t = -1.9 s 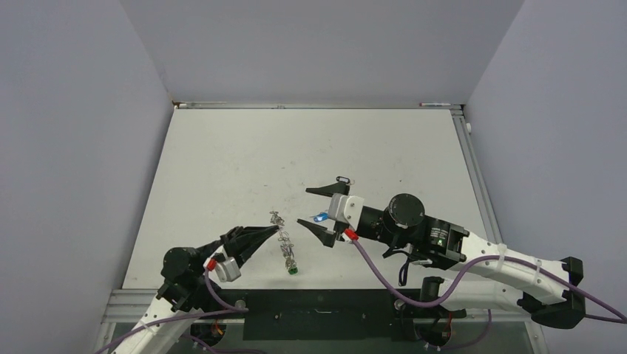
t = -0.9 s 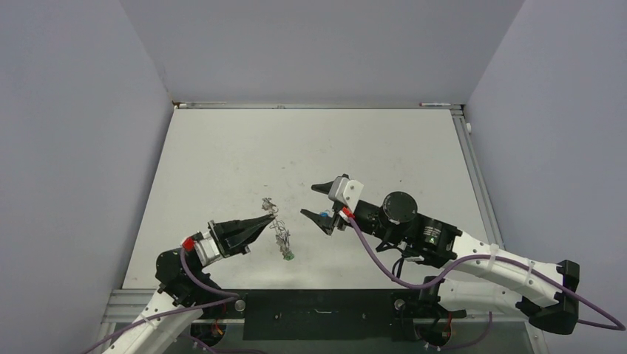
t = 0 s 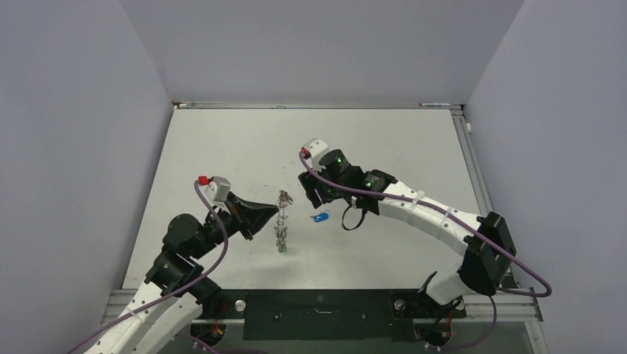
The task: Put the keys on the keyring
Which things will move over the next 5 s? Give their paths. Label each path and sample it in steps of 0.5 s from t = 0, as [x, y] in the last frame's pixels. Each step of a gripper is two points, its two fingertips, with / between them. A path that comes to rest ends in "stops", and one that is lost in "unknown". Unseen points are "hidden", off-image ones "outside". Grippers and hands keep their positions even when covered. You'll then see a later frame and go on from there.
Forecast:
large metal keyring with keys: [282, 221] [288, 233] [294, 242] stops
key with blue tag: [320, 217] [320, 217] [320, 217] [320, 217] [320, 218] [319, 218] [320, 214] [323, 201] [321, 197] [314, 205] [305, 217]
robot's left gripper: [276, 206]/[277, 207] [285, 222]/[286, 223] [288, 228]/[289, 228] [289, 227]/[290, 228] [289, 229]/[290, 229] [289, 229]/[290, 229] [289, 229]/[290, 230] [289, 229]/[290, 229] [290, 226]/[291, 227] stops
robot's right gripper: [308, 196]/[323, 185] [327, 207]/[338, 205] [328, 204]/[337, 204] [327, 208]/[335, 208] [326, 209]/[333, 210] [325, 210]/[330, 211] [324, 212]/[327, 212] [326, 204]/[328, 204] [328, 185]/[330, 184] [315, 192]/[317, 190] [299, 214]/[300, 211]

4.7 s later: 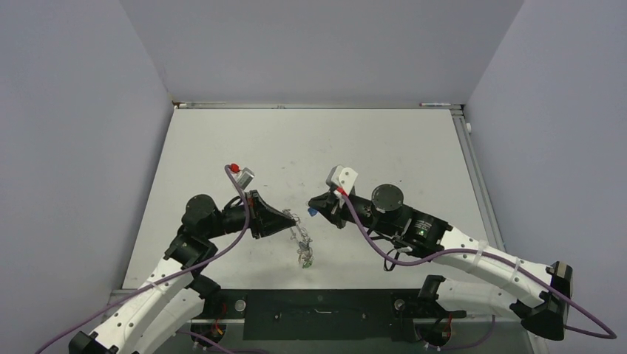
large metal keyring with keys: [301, 239] [294, 241] [289, 239] [286, 240] [290, 239] [290, 242] stops
key with blue tag: [312, 209] [302, 220] [297, 226] [298, 227] [295, 227] [296, 226] [298, 226] [299, 228] hidden hidden hidden
robot's right gripper: [309, 202]/[310, 199] [297, 213]/[299, 210] [295, 221]/[296, 218] [294, 220]/[295, 217] [292, 220]/[293, 216] [293, 217]/[295, 214] [293, 216]/[295, 213] [293, 216]/[295, 213] [286, 221]/[286, 218] [280, 221]/[283, 211] [277, 211]/[282, 198]

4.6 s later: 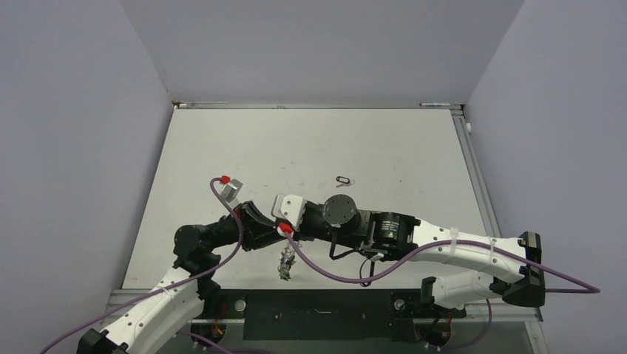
large metal keyring with keys: [289, 250] [291, 245] [293, 241] [294, 238] [293, 238] [293, 239] [293, 241] [294, 243] [293, 243] [292, 242] [294, 247]
robot's left gripper: [291, 231]/[291, 232] [290, 230]/[290, 231] [290, 225]/[290, 226] [289, 222]/[288, 223] [288, 223]/[288, 224] [288, 223]/[287, 224] [287, 223]/[287, 224] [287, 225]/[287, 226] [287, 225]/[286, 227] [286, 222]/[286, 225] [284, 216]/[284, 224]
robot's right gripper: [277, 220]/[280, 209] [280, 205]/[286, 191] [294, 180]/[301, 167] [290, 213]/[292, 202] [286, 217]/[288, 209] [286, 221]/[287, 215] [285, 225]/[286, 220] [285, 226]/[285, 224] [285, 227]/[285, 224] [287, 224]/[288, 221] [290, 229]/[290, 226]

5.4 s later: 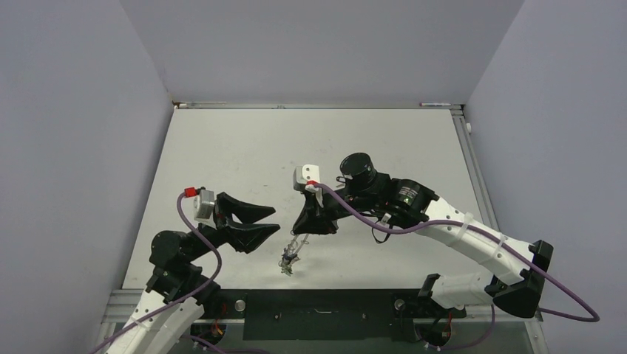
robot's left gripper: [274, 209]/[279, 223] [273, 211]/[278, 227] [276, 215]/[280, 229] [288, 220]/[289, 234] [289, 225]/[289, 233] [291, 225]/[292, 232] [292, 226]/[292, 233] [292, 222]/[293, 231] [291, 217]/[292, 228] stops

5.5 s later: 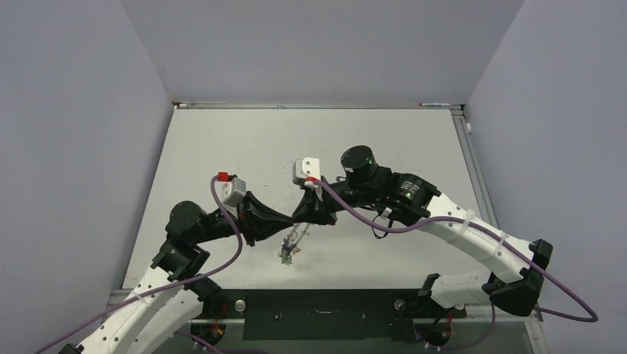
key with blue tag: [287, 246] [289, 249] [295, 248] [288, 231] [281, 214] [277, 207] stops
robot's left gripper: [293, 219]/[293, 222] [294, 222]/[295, 224] [294, 223]/[295, 225] [289, 219]/[290, 221] [283, 210]/[283, 212] stops
robot's right gripper: [292, 219]/[292, 216] [291, 220]/[290, 217] [275, 226]/[274, 210] [277, 209]/[279, 189] [291, 213]/[292, 199] [284, 214]/[285, 205] [282, 217]/[282, 212] stops

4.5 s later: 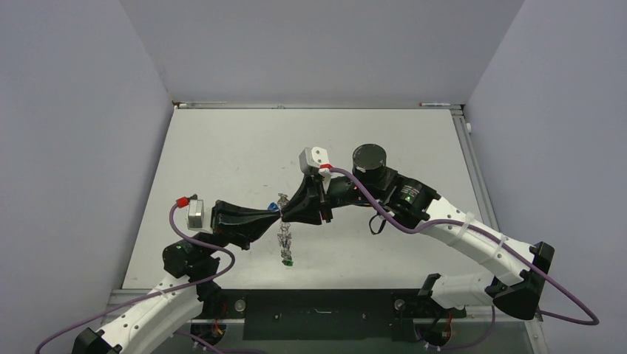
key with blue tag: [274, 207] [274, 207] [274, 207] [272, 205] [272, 205] [273, 210] [277, 217] [281, 224] [283, 227] [283, 223] [283, 219]
robot's left gripper: [279, 210]/[279, 212] [279, 210]/[279, 212] [279, 210]/[279, 212] [279, 209]/[279, 211] [276, 206]/[276, 210] [270, 207]/[272, 215] [257, 200]/[267, 218] [277, 214]/[282, 234] [282, 217]/[285, 231] [285, 220]/[285, 223] [283, 217]/[284, 219]
robot's right gripper: [282, 219]/[281, 212] [283, 218]/[282, 211] [282, 219]/[281, 210] [279, 216]/[279, 209] [276, 212]/[275, 209] [280, 217]/[280, 213] [285, 216]/[285, 212] [288, 226]/[288, 223] [288, 226]/[288, 223] [288, 224]/[288, 220] [290, 211]/[291, 207]

